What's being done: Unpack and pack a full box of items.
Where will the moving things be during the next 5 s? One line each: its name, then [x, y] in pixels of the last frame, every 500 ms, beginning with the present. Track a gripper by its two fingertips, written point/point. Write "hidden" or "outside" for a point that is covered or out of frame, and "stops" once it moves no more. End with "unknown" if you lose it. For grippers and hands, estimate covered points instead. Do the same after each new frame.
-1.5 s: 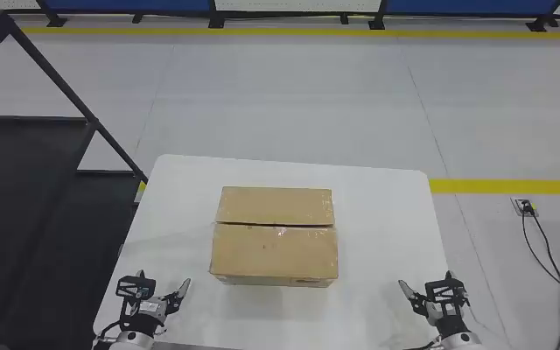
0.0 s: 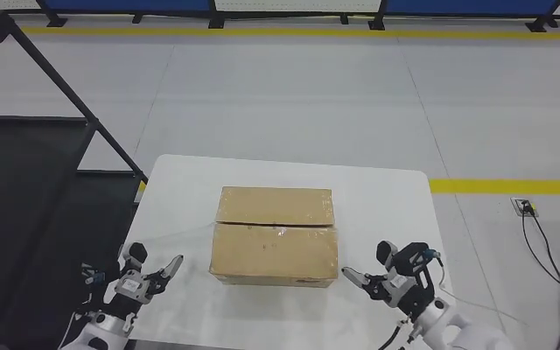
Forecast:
robot's left gripper: [136, 244]/[183, 258] [138, 238]/[178, 244] [149, 232]/[189, 242] [175, 231]/[215, 256] [186, 257]/[220, 295] [188, 256]/[223, 291] [188, 256]/[223, 291] [188, 256]/[223, 291] [189, 256]/[224, 291] [193, 262]/[228, 299] [174, 248]/[213, 283]
robot's right gripper: [341, 272]/[382, 244] [326, 238]/[346, 228] [340, 256]/[336, 232] [338, 319]/[333, 274] [334, 260]/[329, 260] [322, 239]/[324, 250] [318, 195]/[318, 215] [308, 153]/[314, 174] [306, 152]/[312, 175] [302, 145]/[318, 174] [275, 162]/[288, 182]

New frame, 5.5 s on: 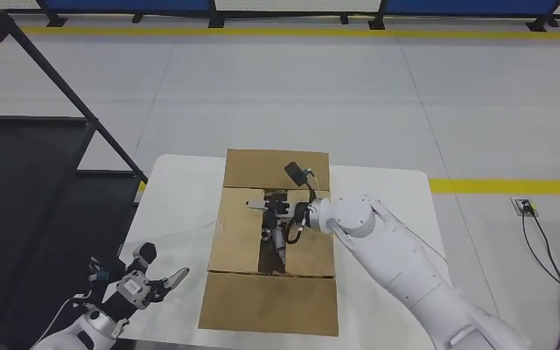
robot's left gripper: [148, 243]/[189, 271] [169, 247]/[209, 282] [190, 239]/[235, 268] [162, 242]/[208, 253] [133, 252]/[177, 254] [132, 258]/[175, 258] [97, 238]/[150, 247] [203, 227]/[244, 268] [241, 216]/[278, 244] [270, 234]/[299, 246] [291, 239]/[316, 248]
robot's right gripper: [247, 202]/[272, 218] [241, 188]/[255, 212] [225, 185]/[232, 207] [243, 182]/[243, 200] [278, 171]/[274, 190] [288, 173]/[283, 192] [308, 172]/[299, 189] [372, 187]/[351, 195] [394, 199]/[371, 206] [422, 203]/[392, 209] [450, 211]/[412, 214]

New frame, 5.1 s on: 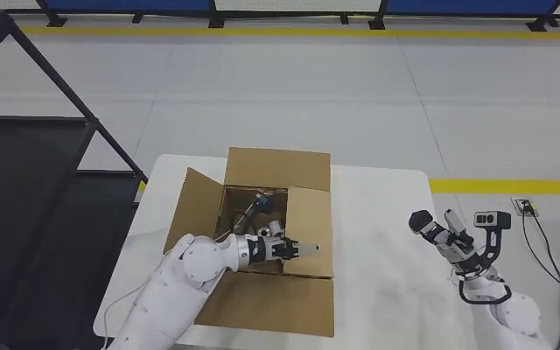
blue spray can: hidden [300, 232] [300, 232] [300, 232] hidden [300, 232] [300, 232] hidden [300, 232] [295, 227] [367, 186]
robot's left gripper: [293, 237]/[318, 248] [318, 228]/[347, 253] [352, 237]/[390, 260] [359, 235]/[402, 252] [323, 205]/[356, 229] [167, 206]/[169, 228] [114, 233]/[101, 247] [121, 234]/[107, 250] [111, 237]/[90, 253] [118, 232]/[99, 247] [143, 230]/[133, 245]
robot's right gripper: [452, 211]/[413, 214] [500, 217]/[447, 214] [547, 234]/[484, 226] [546, 225]/[483, 220] [521, 202]/[461, 197] [337, 218]/[344, 198] [285, 232]/[312, 208] [271, 248]/[304, 208] [281, 243]/[311, 210] [287, 224]/[296, 215] [363, 188]/[379, 185]

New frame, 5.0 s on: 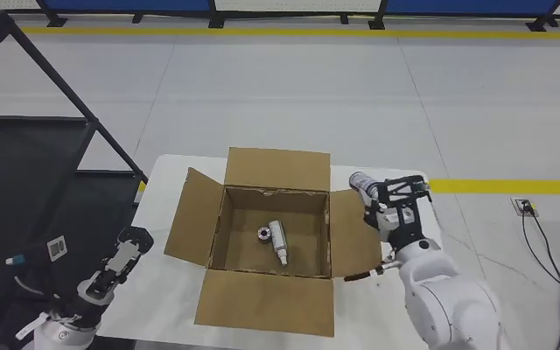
blue spray can: [367, 186] [417, 230] [414, 234] [414, 235] [415, 235] [415, 235] [415, 235] [415, 235] hidden hidden hidden
white bottle: [278, 241] [278, 241] [278, 241] [278, 241] [278, 241] hidden hidden hidden hidden [400, 219] [408, 234]
robot's left gripper: [143, 230]/[133, 245] [158, 229]/[153, 243] [166, 228]/[165, 241] [140, 224]/[131, 235] [102, 233]/[77, 245] [99, 235]/[72, 248] [85, 234]/[55, 248] [89, 235]/[61, 248] [113, 230]/[91, 243] [150, 224]/[138, 237] [164, 224]/[161, 237]
robot's right gripper: [363, 188]/[379, 185] [417, 224]/[431, 225] [407, 232]/[434, 232] [378, 196]/[436, 195] [254, 244]/[293, 205] [262, 252]/[299, 222] [273, 246]/[290, 233] [270, 226]/[278, 221] [294, 216]/[304, 211] [426, 247]/[437, 251] [416, 265]/[425, 270]

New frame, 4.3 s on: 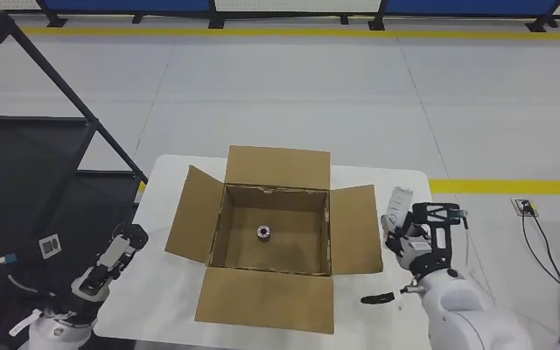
white bottle: [397, 213] [405, 228] [413, 244] [419, 256] [419, 257] [418, 257] [418, 257] [418, 257] [418, 257] hidden hidden
small round metal part: [263, 233] [263, 233] [263, 233] [263, 233] [263, 233] [263, 233] [262, 229] [260, 226] [288, 225] [361, 228] [403, 246]
robot's left gripper: [138, 226]/[123, 239] [161, 224]/[155, 236] [161, 225]/[157, 239] [158, 225]/[153, 238] [120, 217]/[104, 231] [83, 232]/[51, 246] [77, 234]/[43, 246] stops
robot's right gripper: [386, 216]/[398, 217] [416, 270]/[425, 274] [415, 259]/[424, 264] [408, 252]/[439, 269] [384, 223]/[434, 224] [250, 245]/[291, 205] [247, 244]/[281, 214] [257, 239]/[271, 228] [248, 220]/[255, 214] [306, 213]/[316, 207] [412, 254]/[423, 254]

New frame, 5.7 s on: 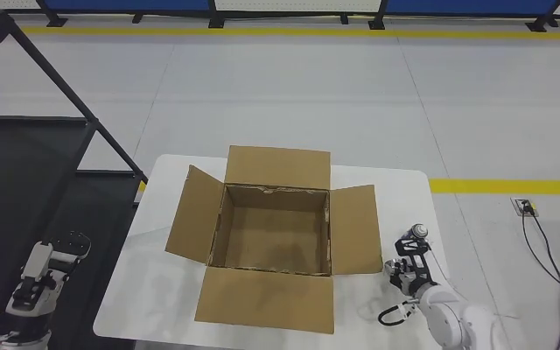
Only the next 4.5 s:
small round metal part: [391, 267] [390, 266] hidden hidden hidden [389, 264] [390, 268] [392, 266] [393, 255] [361, 228]
robot's right gripper: [389, 266]/[398, 265] [372, 262]/[413, 259] [337, 255]/[373, 242] [327, 254]/[358, 239] [364, 254]/[406, 242] [367, 256]/[411, 243] [374, 279]/[412, 259] [378, 270]/[402, 258] [402, 248]/[410, 246] [356, 227]/[366, 221]

